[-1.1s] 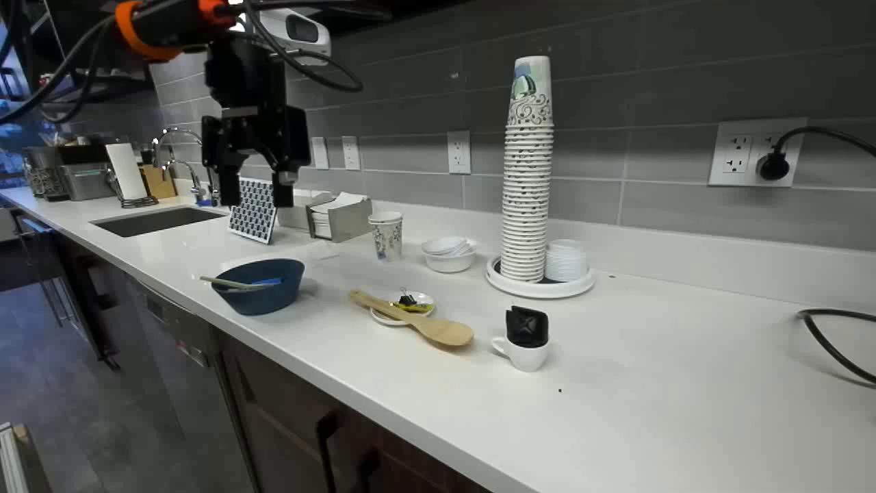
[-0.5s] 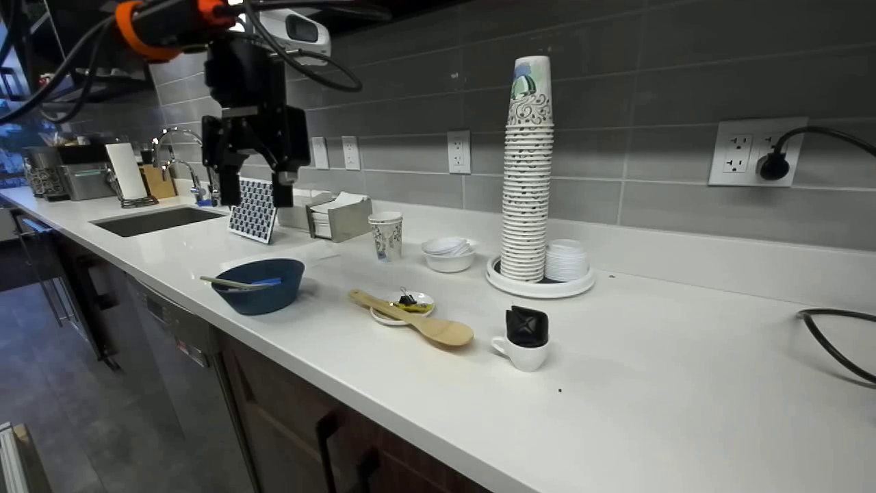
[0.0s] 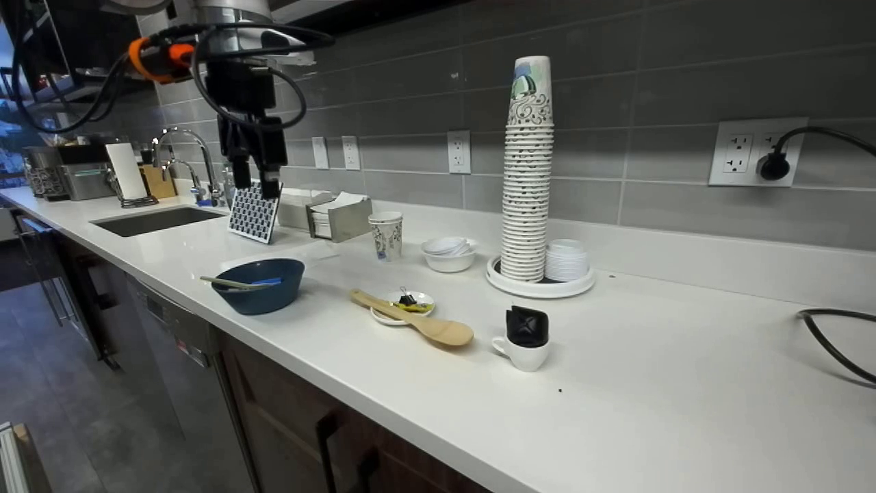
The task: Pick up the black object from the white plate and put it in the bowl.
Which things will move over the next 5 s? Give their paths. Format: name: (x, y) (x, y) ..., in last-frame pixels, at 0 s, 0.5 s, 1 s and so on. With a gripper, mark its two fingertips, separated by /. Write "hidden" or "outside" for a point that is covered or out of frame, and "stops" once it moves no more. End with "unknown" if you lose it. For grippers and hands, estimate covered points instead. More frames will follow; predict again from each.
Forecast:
gripper: (271, 198)/(246, 189) (270, 200)/(248, 191) (310, 210)/(297, 198) (338, 234)/(323, 223) (345, 236)/(327, 226) (386, 262)/(358, 262) (404, 273)/(375, 276) (411, 289)/(382, 291) (424, 288)/(398, 288) (415, 294)/(404, 294) (417, 291)/(416, 291)

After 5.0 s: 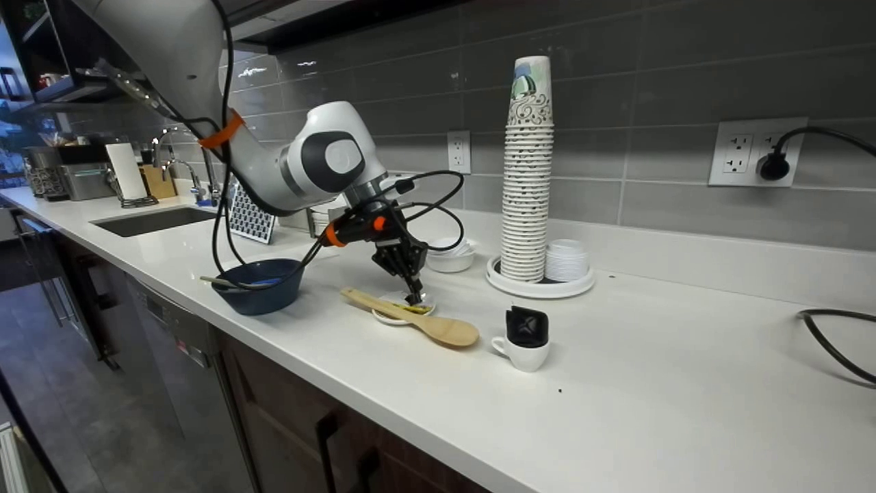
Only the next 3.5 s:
black binder clip: (413, 297) (387, 264) (339, 223) (298, 208) (275, 206) (252, 206) (245, 231) (242, 253)
gripper: (417, 291)/(416, 291) (404, 267)/(403, 266) (346, 217)/(345, 217) (303, 204)/(302, 204) (281, 201)/(280, 201) (260, 199)/(259, 199) (250, 228)/(249, 227) (249, 248)/(248, 248)

